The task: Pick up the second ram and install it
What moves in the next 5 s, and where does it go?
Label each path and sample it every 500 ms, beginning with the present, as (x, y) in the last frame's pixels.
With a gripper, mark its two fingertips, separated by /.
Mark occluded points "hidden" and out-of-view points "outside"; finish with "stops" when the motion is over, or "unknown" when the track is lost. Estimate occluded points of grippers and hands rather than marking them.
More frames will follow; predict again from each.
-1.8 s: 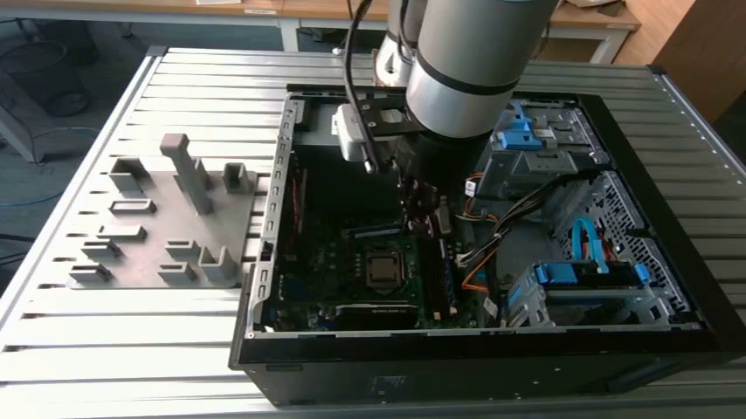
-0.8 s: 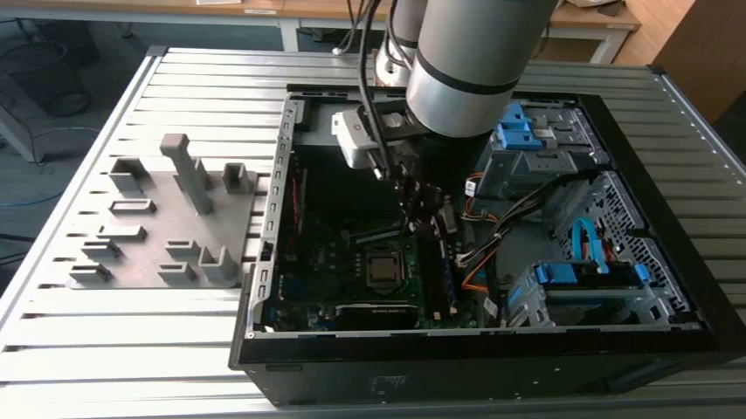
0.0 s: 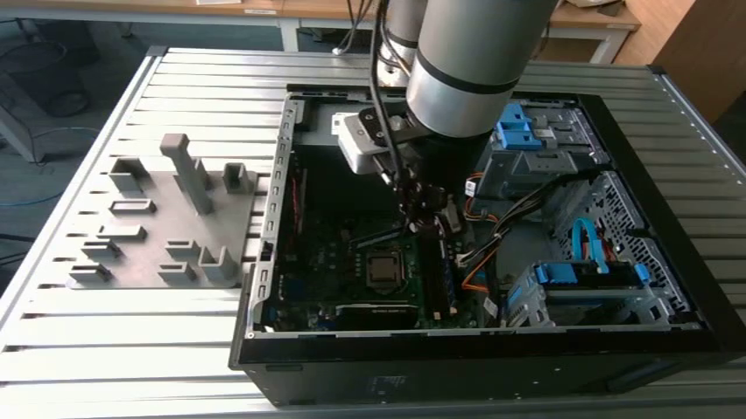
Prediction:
blue RAM stick: (385, 237) (385, 240) (385, 241) (386, 243) (387, 244) (388, 247) (389, 248) (390, 250) stops

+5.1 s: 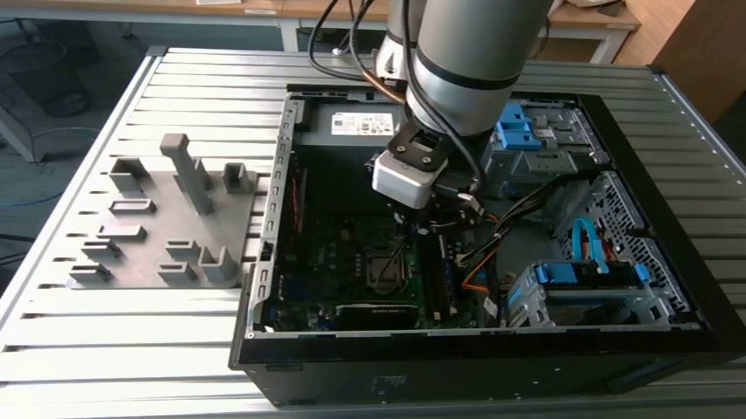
blue RAM stick: (394, 254) (395, 255) (397, 256) (398, 257) (399, 258) (401, 258) (402, 259) stops

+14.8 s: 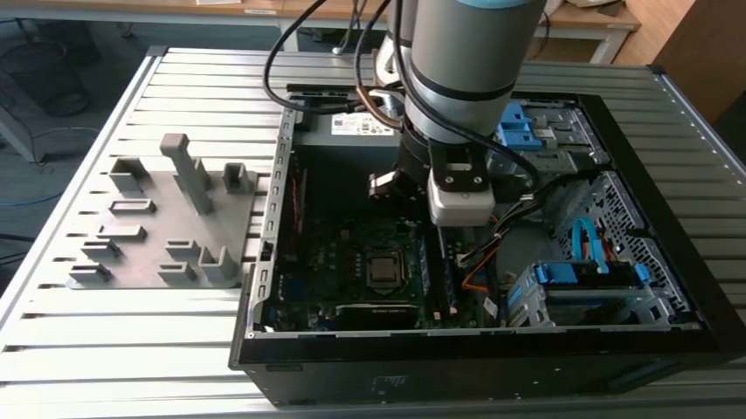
blue RAM stick: (424, 260) (429, 265) (431, 269) (433, 273) (435, 276) stops
gripper: (419, 234)/(422, 234) (426, 237)/(429, 237) (426, 241)/(429, 241) (426, 245)/(429, 245) (430, 249)/(433, 249) stops

